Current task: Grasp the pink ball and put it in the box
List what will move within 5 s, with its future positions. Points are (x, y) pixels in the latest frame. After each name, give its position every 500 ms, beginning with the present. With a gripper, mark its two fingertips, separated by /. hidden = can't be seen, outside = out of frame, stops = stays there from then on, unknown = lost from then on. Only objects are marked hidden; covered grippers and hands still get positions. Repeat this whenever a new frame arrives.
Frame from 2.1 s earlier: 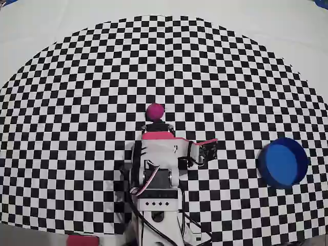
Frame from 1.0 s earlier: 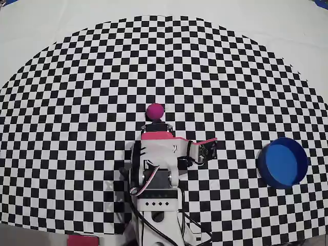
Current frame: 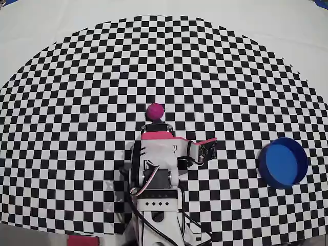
gripper: (161, 108)/(161, 108) (161, 108)/(161, 108) (162, 88)/(154, 75) (164, 68)/(141, 65) (162, 57)/(138, 60) (162, 57)/(138, 60) (162, 58)/(138, 60) (168, 61)/(144, 62) (172, 65)/(148, 66) (174, 72)/(151, 73) (173, 77)/(151, 78)

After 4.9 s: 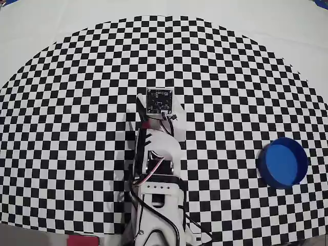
gripper: (173, 76)/(151, 77) (175, 83)/(153, 83) (177, 88)/(156, 88) (177, 93)/(157, 93) (172, 96)/(152, 96) (173, 96)/(153, 96) (173, 96)/(153, 97) (173, 94)/(153, 95) (175, 93)/(155, 93) stops

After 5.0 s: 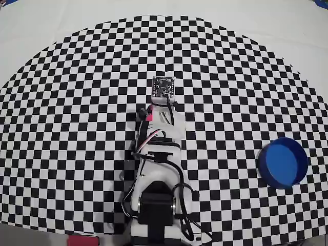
pink ball: (155, 112) (155, 112) hidden hidden hidden hidden hidden hidden hidden hidden (162, 91)
gripper: (174, 91)/(155, 92) (174, 91)/(155, 92) (174, 87)/(155, 88) (174, 87)/(155, 88) (174, 89)/(155, 89) (173, 89)/(154, 90) (173, 89)/(154, 90) (173, 89)/(164, 89) (173, 84)/(164, 85) (174, 75)/(164, 76) (179, 67)/(169, 67)

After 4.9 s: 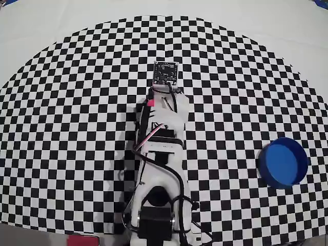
pink ball: (160, 93) (168, 85) (187, 85) (213, 95) (230, 107) (246, 118) (261, 132) (271, 144) (277, 155) (279, 161) (278, 164)
gripper: (178, 67)/(168, 67) (187, 65)/(176, 65) (208, 69)/(197, 67) (239, 82)/(228, 78) (255, 88)/(245, 83) (277, 102)/(268, 95) (292, 116)/(284, 108) (301, 129)/(293, 120) (306, 141)/(299, 132) (306, 148)/(300, 138) (307, 151)/(301, 142)

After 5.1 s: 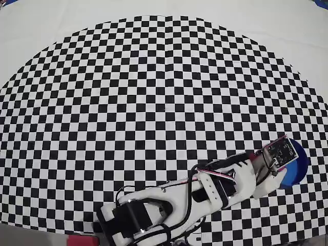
pink ball: (278, 165) (285, 161) (288, 161) (289, 161) hidden hidden hidden hidden hidden hidden hidden
gripper: (306, 153)/(301, 143) (315, 150)/(309, 141) (317, 149)/(312, 140) (318, 149)/(313, 140) (320, 148)/(315, 140) stops

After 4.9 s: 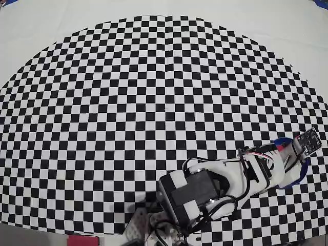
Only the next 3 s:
gripper: (321, 149)/(316, 140) (322, 148)/(317, 140) (322, 147)/(312, 130) (306, 86)/(295, 68) (235, 38)/(235, 38) (170, 70)/(170, 70) (151, 104)/(151, 104)

